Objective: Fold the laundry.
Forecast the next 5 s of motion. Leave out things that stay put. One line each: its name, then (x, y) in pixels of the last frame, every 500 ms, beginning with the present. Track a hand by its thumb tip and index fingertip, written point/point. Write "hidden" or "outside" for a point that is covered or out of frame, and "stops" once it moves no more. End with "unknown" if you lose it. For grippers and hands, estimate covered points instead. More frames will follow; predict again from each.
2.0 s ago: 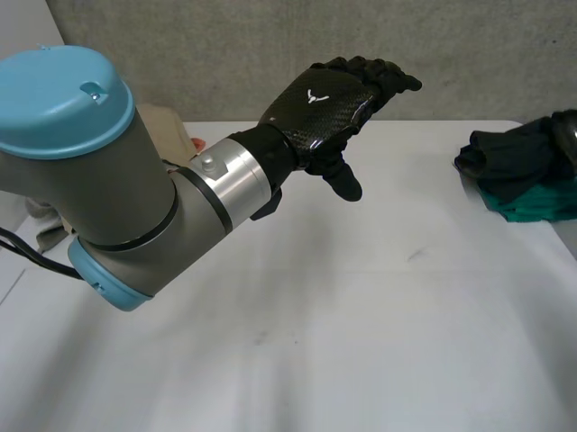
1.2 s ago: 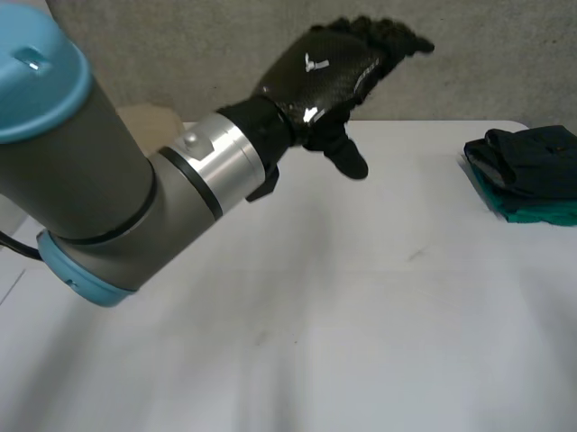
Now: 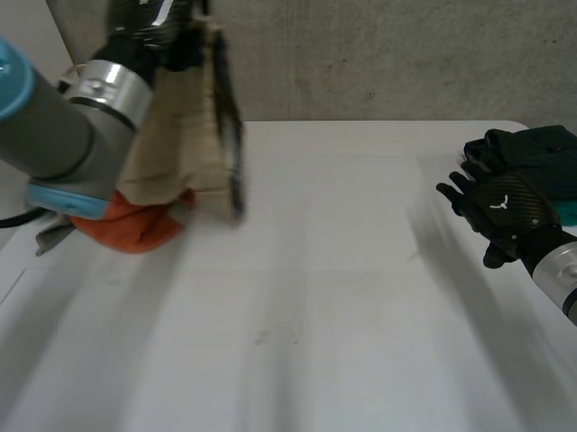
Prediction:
khaki shorts: (182, 131) (231, 188) (250, 211) (247, 209) (279, 182) (340, 237) (309, 230) (298, 225) (298, 225) (294, 218) (298, 95)
left robot hand: (200, 50)/(207, 23) (225, 118)/(245, 55) (196, 182)/(217, 124) (169, 201)/(183, 169) (167, 124)/(179, 99) (217, 173)/(227, 153) (208, 168)/(224, 105) (237, 251)/(258, 173) (228, 255)/(242, 203) (215, 222)/(226, 193) outside
right robot hand: (490, 262)/(440, 187) (469, 263)/(431, 182) (400, 276)/(368, 199) (291, 276)/(266, 209) (365, 165)/(345, 125) (412, 182)/(392, 156) (402, 194)/(374, 129) (389, 231)/(361, 161) (390, 295)/(362, 230) (377, 280)/(355, 247) outside

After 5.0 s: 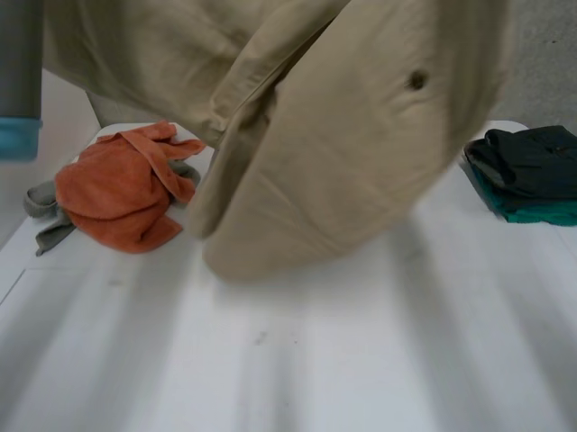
khaki shorts: (298, 95) (278, 229) (269, 261) (269, 261) (269, 256) (268, 234) (268, 206) (284, 90) (353, 237) (389, 291) (397, 301)
left robot hand: outside (180, 90)/(185, 68) (194, 168)/(205, 87) (234, 375)/(268, 296) (246, 392)/(277, 327) (242, 319)/(265, 267) (219, 283)/(237, 236) outside outside (225, 212)/(247, 134) (237, 250)/(254, 204)
right robot hand: outside (386, 158)/(368, 124) (440, 211)/(398, 143) (414, 260)/(376, 224) (408, 248)/(379, 220) (413, 255)/(379, 214) (400, 258)/(372, 229) outside (454, 58)/(433, 26) (456, 148)/(423, 81) (468, 246)/(429, 177)

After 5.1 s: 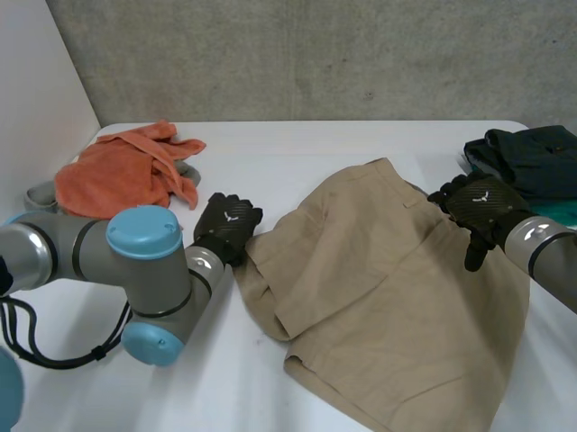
khaki shorts: (397, 301) (293, 241) (248, 245) (248, 245) (248, 244) (248, 238) (247, 220) (247, 221) (248, 219) (273, 232) (311, 232)
left robot hand: (240, 260)/(256, 221) (161, 144)/(165, 112) (157, 156)/(162, 89) (185, 336)/(209, 244) (209, 376)/(231, 311) (206, 350)/(223, 315) (182, 294)/(204, 255) (176, 254)/(196, 218) (169, 237)/(186, 204) (174, 271)/(194, 238) (202, 207)/(219, 171)
right robot hand: (472, 266)/(431, 198) (482, 262)/(444, 191) (443, 256)/(401, 193) (402, 252)/(364, 213) (393, 254)/(366, 228) (402, 250)/(375, 225) (426, 258)/(396, 225) (396, 280)/(362, 222) (387, 256)/(367, 226) (431, 230)/(406, 201) (437, 203)/(412, 171)

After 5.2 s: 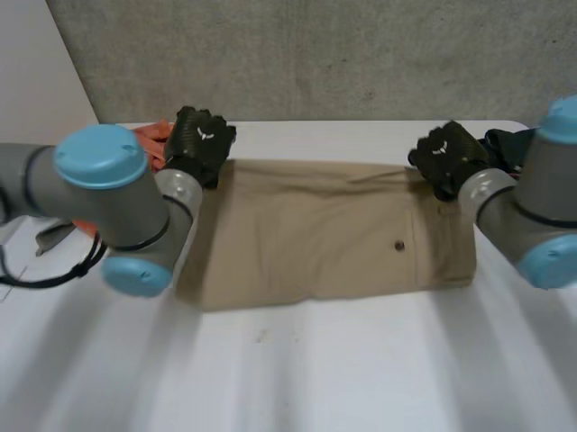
khaki shorts: (326, 231) (325, 236) (356, 245) (333, 257) (318, 265) (316, 266) (315, 265) (308, 244) (302, 224) (417, 169) (536, 133)
left robot hand: (213, 181)/(229, 144) (225, 189)/(246, 119) (222, 205)/(244, 126) (223, 188)/(242, 101) (248, 221)/(262, 137) (286, 258)/(308, 182) (314, 214)/(369, 122) (315, 216)/(372, 123) (316, 218)/(376, 124) (320, 209)/(384, 110) (326, 203)/(393, 99)
right robot hand: (439, 192)/(414, 159) (429, 221)/(400, 156) (483, 243)/(468, 212) (385, 245)/(343, 187) (343, 260)/(295, 190) (375, 271)/(339, 203) (371, 300)/(328, 225) (359, 262)/(327, 204) (347, 224)/(325, 184) (459, 167)/(450, 130) (575, 126)/(575, 85)

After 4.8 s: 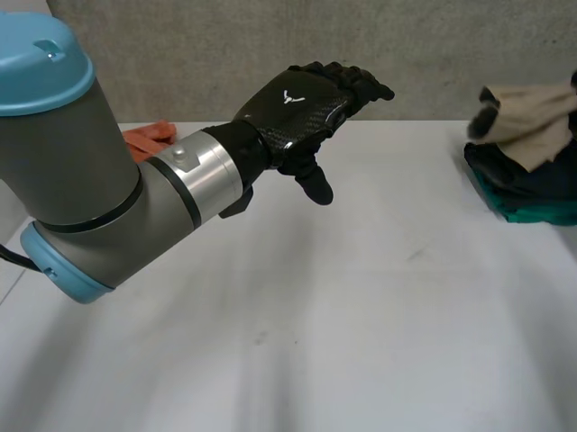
khaki shorts: (534, 121) (538, 149) (539, 155) stops
orange towel: (128, 185) (128, 185) (129, 185) (137, 172) (253, 173) (339, 231) (323, 255) (315, 249) (307, 240) (299, 231) (265, 172)
left robot hand: (325, 199)/(390, 95) (329, 209)/(397, 105) (242, 188)/(292, 96) (120, 166)/(140, 117) (221, 153)/(236, 121) (292, 208)/(319, 146) (219, 235)/(247, 170) (174, 213)/(196, 166) (168, 171)/(185, 131) (161, 129)/(174, 97) (147, 31)/(160, 18)
right robot hand: (575, 126)/(575, 85) outside outside (463, 248)/(410, 181) (476, 252)/(435, 189) (474, 241)/(444, 166) (419, 295)/(370, 213) (392, 311)/(339, 234) (404, 282)/(364, 214) (415, 254)/(388, 194) (407, 168)/(391, 142)

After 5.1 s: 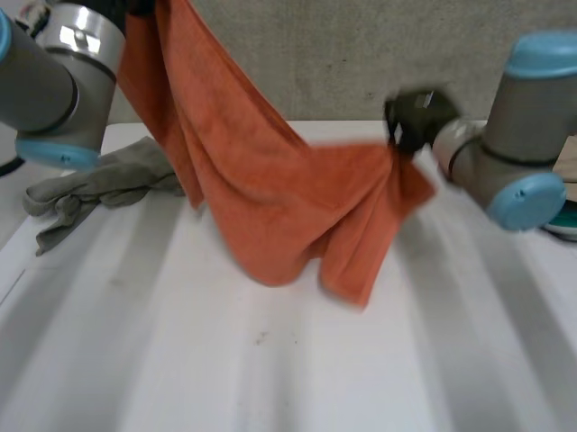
orange towel: (257, 158) (256, 175) (254, 193) (288, 220) (330, 249) (350, 264) (349, 260) (340, 222) (327, 165) (321, 182) (317, 211)
left robot hand: (144, 9)/(158, 0) (171, 81)/(193, 47) (198, 152)/(229, 94) (195, 170)/(223, 117) (186, 174)/(207, 133) (185, 189)/(204, 153) (183, 192)/(203, 157) (164, 146)/(182, 113) (137, 75)/(150, 45) (149, 157)/(165, 125) (166, 253)/(187, 218)
right robot hand: (404, 149)/(390, 131) (377, 182)/(350, 146) (351, 216)/(309, 161) (375, 237)/(332, 175) (413, 255)/(370, 188) (459, 275)/(419, 215) (478, 268)/(449, 230) (494, 196)/(472, 166) (522, 93)/(502, 59) (500, 157)/(480, 123) (472, 242)/(451, 209)

